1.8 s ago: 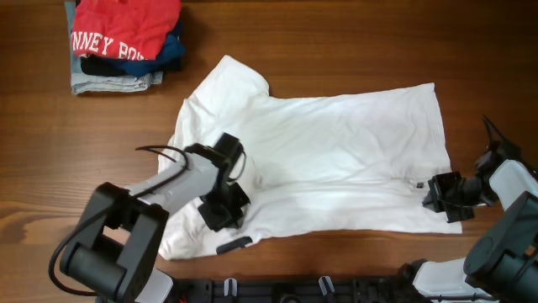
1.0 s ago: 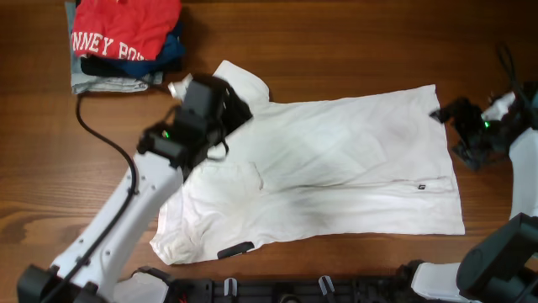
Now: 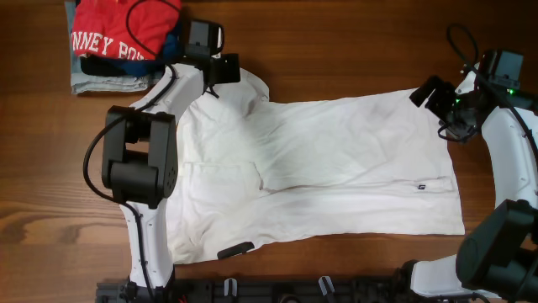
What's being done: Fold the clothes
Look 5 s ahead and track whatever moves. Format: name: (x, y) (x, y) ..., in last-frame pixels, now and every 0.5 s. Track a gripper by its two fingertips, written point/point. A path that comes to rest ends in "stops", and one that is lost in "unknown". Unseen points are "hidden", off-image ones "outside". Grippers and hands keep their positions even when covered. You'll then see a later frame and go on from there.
white t-shirt: (297, 167) (297, 167) (297, 167) (297, 167) (297, 167) (297, 167) (297, 167) (296, 170) (296, 172) (297, 174) (302, 185)
robot's left gripper: (208, 68)/(237, 67) (213, 71)/(235, 71) (220, 70)/(229, 70) (223, 69)/(226, 69) (224, 69)/(225, 69) (225, 67)/(225, 67) (218, 75)/(218, 75) (183, 98)/(184, 98) (202, 83)/(229, 80) (219, 89)/(219, 89) (196, 125)/(196, 125)
robot's right gripper: (413, 96)/(443, 122) (414, 94)/(444, 119) (442, 61)/(476, 84) (426, 81)/(456, 94) (414, 86)/(444, 97) (428, 93)/(431, 94) (431, 102)/(431, 102) (444, 117)/(444, 117) (442, 111)/(442, 112) (442, 112)/(442, 112) (451, 113)/(451, 113)

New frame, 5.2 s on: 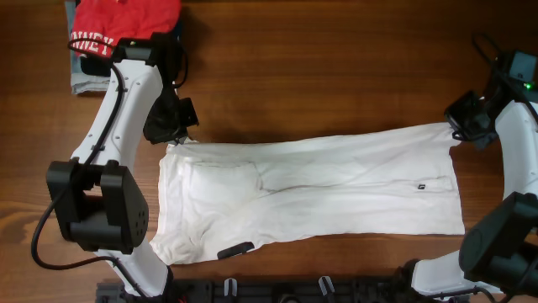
white t-shirt: (304, 191) (302, 199) (299, 205) (298, 208) (298, 208) (298, 207) (299, 194) (307, 167) (285, 165) (276, 164) (277, 164)
robot's left gripper: (181, 144)/(181, 144) (178, 195)/(178, 195) (194, 217)/(194, 217) (179, 226)/(185, 224) (217, 202)/(218, 202) (230, 205)/(230, 205) (232, 205)/(232, 204) (231, 131)/(236, 129) (207, 138)/(217, 134) (169, 136)/(191, 131) (191, 171)/(191, 171)
robot's right gripper: (456, 127)/(456, 127) (463, 160)/(463, 160) (469, 174)/(469, 174) (472, 178)/(475, 184) (440, 156)/(440, 157) (409, 191)/(409, 192) (405, 170)/(406, 171) (404, 161)/(404, 162) (412, 162)/(412, 162) (408, 156)/(408, 156) (385, 156)/(386, 156)

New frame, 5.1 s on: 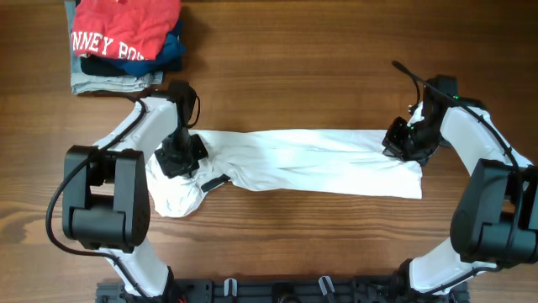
white t-shirt: (277, 164) (274, 164) (288, 165) (272, 165) (272, 165) (272, 164) (272, 162) (275, 162) (283, 162) (292, 163) (285, 162)
robot's left gripper: (192, 177)/(192, 177) (166, 176)/(168, 174) (162, 154)/(163, 153) (136, 144)/(136, 144) (181, 184)/(182, 184) (167, 181)/(170, 179) (139, 158)/(148, 152) (128, 170)/(162, 145) stops
robot's right gripper: (386, 153)/(386, 153) (404, 154)/(405, 155) (427, 155)/(427, 155) (445, 146)/(445, 146) (391, 163)/(391, 163) (419, 156)/(419, 156) (441, 128)/(452, 142) (425, 136)/(446, 163) (410, 148)/(426, 166) (419, 165)/(420, 166) (414, 149)/(414, 149)

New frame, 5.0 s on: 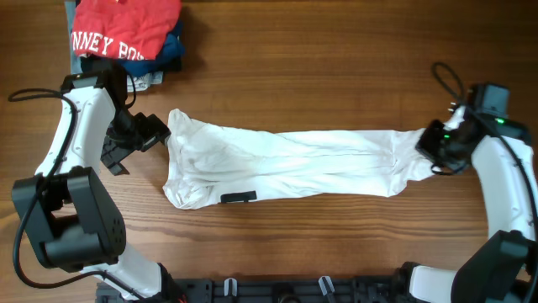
white t-shirt: (286, 162) (275, 162) (272, 162) (272, 162) (272, 162) (272, 162) (272, 162) (270, 163) (266, 165) (276, 162) (290, 158)
robot's right gripper: (420, 150)/(421, 150) (365, 154)/(371, 156) (366, 140)/(386, 147) (355, 166)/(355, 167) (359, 145)/(360, 146) (326, 173)/(326, 173) (377, 140)/(409, 151) (366, 151)/(396, 161) (359, 154)/(372, 160) (406, 152)/(406, 152) (390, 142)/(391, 142)

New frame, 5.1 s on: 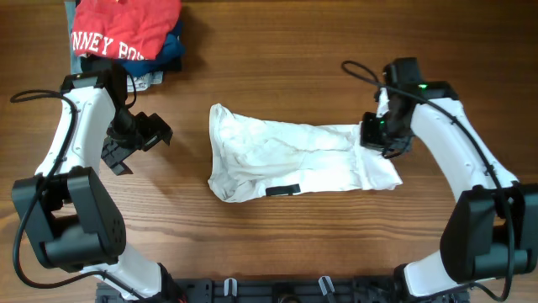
white t-shirt: (294, 157) (283, 158) (282, 158) (282, 158) (282, 158) (282, 157) (283, 150) (283, 148) (283, 148) (283, 148) (249, 150)
robot's left gripper: (134, 171)/(168, 145) (134, 171)/(168, 146) (134, 172)/(168, 146) (134, 173)/(168, 147) (134, 173)/(168, 147) (134, 173)/(168, 147) (134, 173)/(168, 147) (148, 170)/(181, 145) (198, 167)/(226, 149) (222, 158)/(243, 142) (241, 160)/(241, 160)
robot's right gripper: (368, 145)/(369, 145) (313, 143)/(321, 144) (296, 141)/(312, 142) (296, 146)/(314, 146) (287, 160)/(304, 159) (296, 145)/(296, 145) (298, 126)/(299, 126) (298, 91)/(340, 98) (325, 99)/(369, 103) (326, 106)/(371, 107) (326, 107)/(371, 108)

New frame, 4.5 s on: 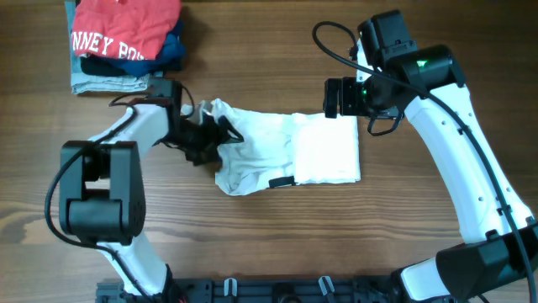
white t-shirt: (283, 148) (249, 150) (226, 152) (252, 154) (273, 155) (263, 146) (246, 146) (230, 146) (218, 149) (206, 151) (220, 150)
robot's left gripper: (222, 158)/(243, 142) (241, 160)/(241, 160) (177, 145)/(177, 145) (270, 150)/(270, 150) (287, 139)/(287, 139) (202, 129)/(202, 129) (138, 153)/(167, 134) (158, 147)/(189, 132) (186, 144)/(207, 134) (175, 152)/(176, 152) (202, 137)/(203, 137)
robot's right gripper: (326, 106)/(371, 107) (326, 107)/(371, 108) (354, 97)/(401, 102) (364, 127)/(403, 138) (359, 124)/(397, 137) (358, 124)/(397, 137) (358, 125)/(396, 137) (358, 125)/(396, 137) (357, 124)/(395, 136) stops

